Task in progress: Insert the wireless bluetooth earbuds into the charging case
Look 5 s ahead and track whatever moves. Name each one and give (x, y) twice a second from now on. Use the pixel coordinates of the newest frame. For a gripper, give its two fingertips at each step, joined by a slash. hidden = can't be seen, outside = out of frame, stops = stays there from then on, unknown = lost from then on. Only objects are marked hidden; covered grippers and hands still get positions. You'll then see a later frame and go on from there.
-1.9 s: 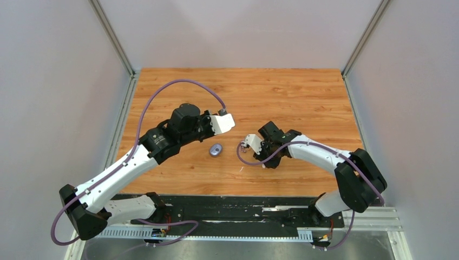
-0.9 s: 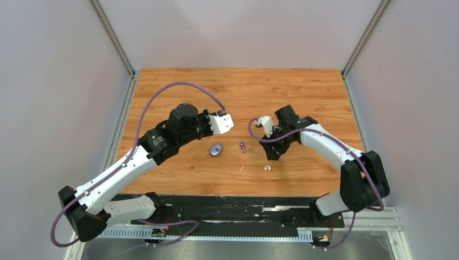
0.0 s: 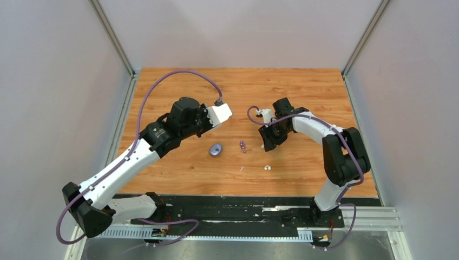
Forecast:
white charging case: hidden hidden hidden hidden (210, 116) hidden hidden (210, 108) (211, 109) (215, 101) hidden
robot's left gripper: (211, 118)/(211, 118) (209, 117)/(209, 117) (209, 117)/(209, 117) (207, 116)/(207, 116) (206, 114)/(206, 114) (208, 112)/(208, 112) (208, 113)/(208, 113) (203, 103)/(203, 103) (208, 107)/(208, 107) (211, 101)/(211, 101) (211, 112)/(211, 112)

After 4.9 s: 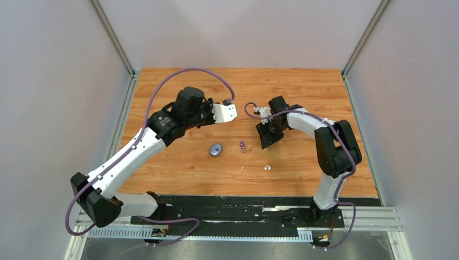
robot's left gripper: (212, 110)/(212, 110) (209, 112)/(209, 112) (209, 112)/(209, 112) (208, 111)/(208, 111) (211, 113)/(211, 113) (213, 115)/(213, 115) (208, 118)/(208, 118) (207, 118)/(207, 118) (207, 118)/(207, 118) (207, 119)/(207, 119) (213, 120)/(213, 120)
robot's right gripper: (263, 148)/(268, 145) (263, 148)/(268, 146) (263, 149)/(267, 147) (264, 148)/(265, 148) (268, 135)/(268, 135) (269, 144)/(272, 142) (263, 142)/(266, 139) (263, 148)/(267, 143) (264, 148)/(266, 144) (265, 148)/(265, 147) (265, 129)/(266, 128)

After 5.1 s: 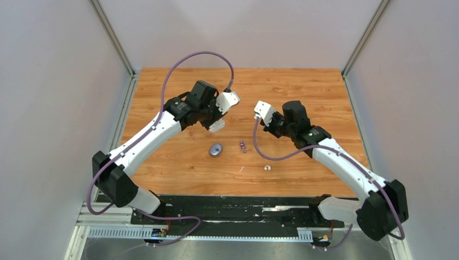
white charging case: (216, 125) (230, 121) (232, 126) (232, 128) (231, 127) (233, 130) (234, 131) (234, 132) (230, 145) (222, 178) (215, 194)
white earbud: hidden (245, 114) (241, 119) (237, 122) hidden hidden hidden hidden hidden (236, 136) (236, 134)
robot's left gripper: (215, 120)/(215, 120) (230, 118)/(230, 118) (233, 122)/(233, 122) (232, 123)/(232, 123) (230, 121)/(230, 121) (233, 124)/(233, 124) (233, 123)/(233, 123) (233, 124)/(233, 124) (235, 122)/(235, 122) (233, 123)/(233, 123) (203, 136)/(214, 147)
robot's right gripper: (264, 125)/(264, 124) (244, 116)/(245, 115) (241, 119)/(241, 118) (239, 123)/(239, 122) (239, 123)/(239, 122) (238, 126)/(238, 125) (240, 129)/(240, 128) (242, 131)/(242, 130) (244, 139)/(243, 136) (251, 145)/(250, 139) (258, 166)/(264, 148)

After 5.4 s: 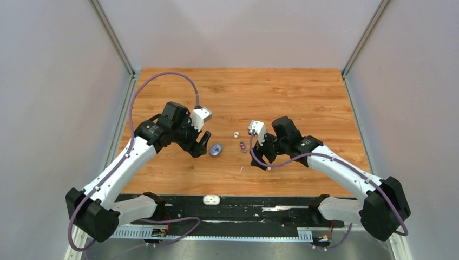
white charging case: (211, 200) (211, 200) (211, 200) (211, 200) (211, 200) (209, 200) (200, 199) (191, 198) (184, 199) (192, 194) (229, 132)
robot's left gripper: (194, 140)/(206, 151) (184, 155)/(197, 153) (182, 177)/(195, 167) (184, 191)/(196, 179) (186, 193)/(198, 182) (186, 193)/(199, 182) (187, 192)/(199, 181) (188, 191)/(199, 180) (190, 190)/(201, 180) (194, 154)/(205, 145) (192, 110)/(203, 111)
robot's right gripper: (251, 164)/(257, 150) (243, 178)/(239, 162) (230, 190)/(220, 177) (218, 193)/(207, 183) (222, 193)/(211, 182) (228, 202)/(215, 193) (208, 203)/(200, 197) (196, 199)/(193, 197) (188, 197)/(185, 196) (195, 194)/(192, 192) (228, 128)/(229, 123)

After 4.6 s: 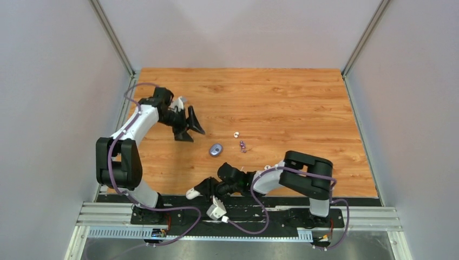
white charging case: (194, 193) (235, 122) (248, 106) (246, 102) (241, 98) (240, 96) stops
robot's left gripper: (194, 141)/(205, 134) (193, 105)/(203, 110) (234, 94)/(236, 110) (238, 95)/(239, 108) (240, 97)/(240, 101) (241, 96)/(241, 102) (241, 97)/(241, 102) stops
robot's right gripper: (198, 191)/(195, 189) (239, 118)/(240, 113) (254, 110)/(254, 107) (250, 104)/(250, 101) (245, 100)/(245, 97) (244, 97)/(244, 94) (244, 99)/(245, 91) (241, 94)/(244, 86) (240, 89)/(242, 83) stops

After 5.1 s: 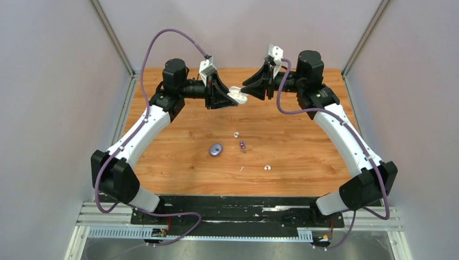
white charging case: (237, 95) (238, 96) (239, 97) (240, 97) (235, 112) (232, 112) (232, 112) (233, 112) (232, 112) (228, 107) (219, 108)
robot's left gripper: (239, 99)/(239, 104) (239, 101)/(239, 105) (240, 100)/(240, 104) (235, 98)/(237, 110) (228, 84)/(230, 96) (229, 98)/(231, 108) (232, 104)/(232, 107) (232, 105)/(232, 109) (232, 106)/(232, 108) (226, 100)/(228, 103) (209, 102)/(210, 104)
robot's right gripper: (242, 89)/(243, 83) (241, 93)/(243, 86) (241, 95)/(242, 92) (243, 94)/(244, 92) (236, 110)/(236, 108) (234, 109)/(234, 107) (233, 109)/(233, 107) (234, 109)/(234, 107) (234, 113)/(235, 101) (245, 106)/(249, 96) (251, 121)/(254, 118)

